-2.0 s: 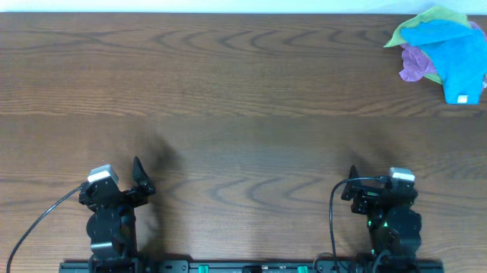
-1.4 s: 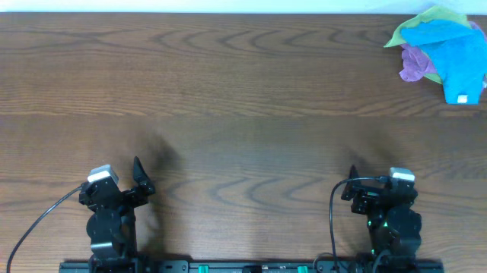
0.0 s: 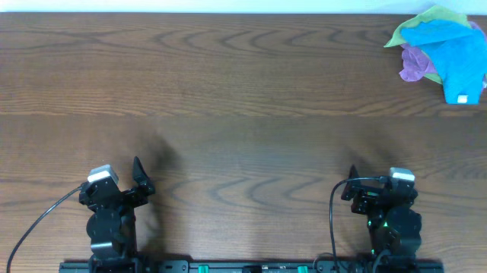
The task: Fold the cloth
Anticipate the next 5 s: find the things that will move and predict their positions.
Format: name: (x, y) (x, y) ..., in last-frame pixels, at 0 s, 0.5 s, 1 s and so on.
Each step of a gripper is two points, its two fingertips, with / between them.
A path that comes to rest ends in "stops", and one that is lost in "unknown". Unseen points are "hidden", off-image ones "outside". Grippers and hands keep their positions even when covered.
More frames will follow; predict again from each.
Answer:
robot's right gripper: (351, 167)/(390, 174) (353, 167)/(392, 174) (358, 166)/(397, 175) (371, 134)/(411, 145) (390, 67)/(429, 80) (441, 61)/(478, 79) (428, 77)/(461, 93) (428, 72)/(459, 86) (439, 44)/(469, 56) (434, 67)/(446, 72) (437, 62)/(437, 62)

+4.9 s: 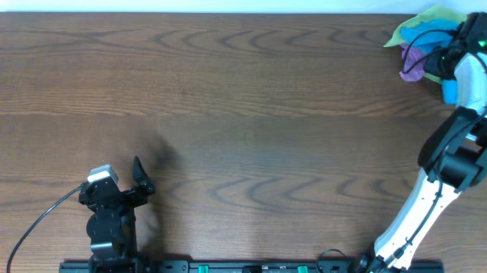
blue cloth: (451, 55) (445, 51) (443, 49) (443, 50) (444, 51) (444, 52) (410, 54) (352, 38) (310, 69) (317, 110) (323, 150)
robot's right gripper: (436, 67)/(436, 67) (432, 49)/(432, 49) (420, 35)/(440, 40) (443, 52)/(467, 57) (434, 59)/(445, 61) (438, 59)/(438, 59) (390, 39)/(390, 39) (361, 18)/(361, 18) (321, 46)/(321, 46) (350, 85)/(350, 85) (327, 122)/(327, 122)

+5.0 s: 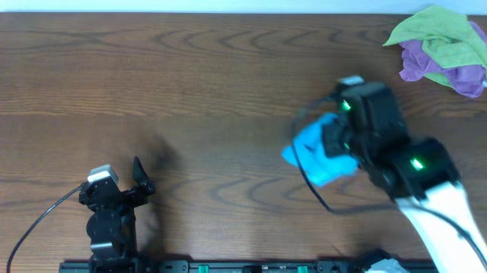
blue cloth: (323, 150) (290, 130) (263, 113) (263, 113) (263, 113) (263, 112) (264, 112) (266, 111) (269, 108) (272, 105) (275, 102)
robot's right gripper: (327, 122)/(327, 122) (288, 125)/(328, 114) (303, 122)/(303, 122) (294, 120)/(294, 120) (302, 116)/(302, 116) (297, 112)/(297, 112) (298, 109)/(298, 109) (304, 104)/(304, 104) (304, 109)/(304, 109) (308, 104)/(308, 104) (313, 85)/(313, 85)

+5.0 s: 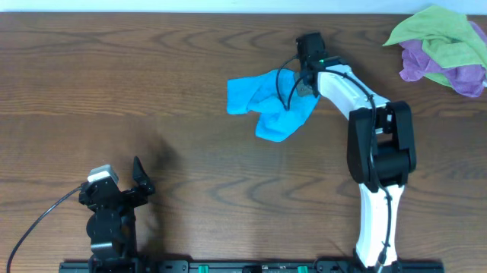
robot's right gripper: (313, 85)/(313, 85) (315, 83)/(315, 83) (314, 60)/(314, 60) (298, 58)/(298, 58) (320, 74)/(320, 74) (334, 154)/(334, 154) (293, 165)/(293, 165) (276, 152)/(276, 152) (281, 128)/(281, 128) (279, 133)/(279, 133) (305, 146)/(305, 146)

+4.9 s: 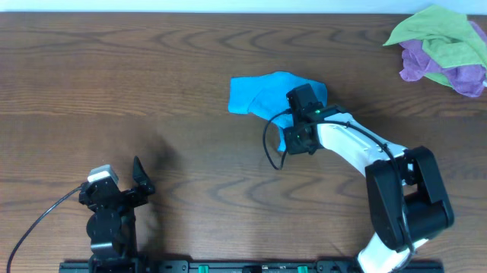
blue cloth: (283, 104) (288, 108) (291, 111) stops
robot's left gripper: (98, 170)/(136, 158) (98, 170)/(136, 158) (98, 170)/(136, 158) (98, 170)/(136, 158) (120, 163)/(156, 158) (156, 164)/(186, 169) (166, 158)/(193, 162) (199, 127)/(223, 129) (223, 100)/(248, 104) (229, 95)/(253, 97) (236, 121)/(238, 120)
robot's right gripper: (298, 145)/(298, 145) (331, 137)/(331, 137) (306, 128)/(325, 124) (282, 110)/(325, 100) (291, 128)/(335, 116) (291, 128)/(335, 116) (281, 118)/(322, 105) (287, 120)/(328, 107) (318, 109)/(354, 106) (319, 118)/(346, 117) (329, 130)/(329, 130)

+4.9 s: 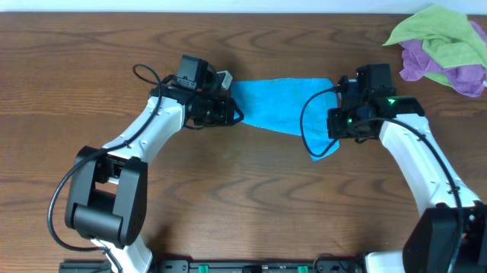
blue cloth: (291, 111) (291, 111) (291, 111) (291, 111) (291, 111) (291, 111) (291, 111) (291, 111) (285, 114) (268, 120) (260, 122)
robot's left gripper: (233, 118)/(242, 118) (233, 129)/(233, 129) (233, 99)/(233, 99) (233, 96)/(234, 96) (240, 90)/(240, 90) (248, 98)/(249, 98) (243, 101)/(244, 101) (246, 108)/(246, 108) (240, 110)/(241, 110) (225, 113)/(226, 114) (211, 118)/(212, 118)
robot's right gripper: (329, 128)/(329, 128) (326, 138)/(326, 138) (329, 132)/(329, 132) (323, 113)/(323, 113) (323, 106)/(323, 106) (323, 107)/(323, 107) (321, 105)/(321, 105) (307, 107)/(307, 107) (303, 116)/(303, 116) (275, 126)/(275, 126) (276, 122)/(276, 122)

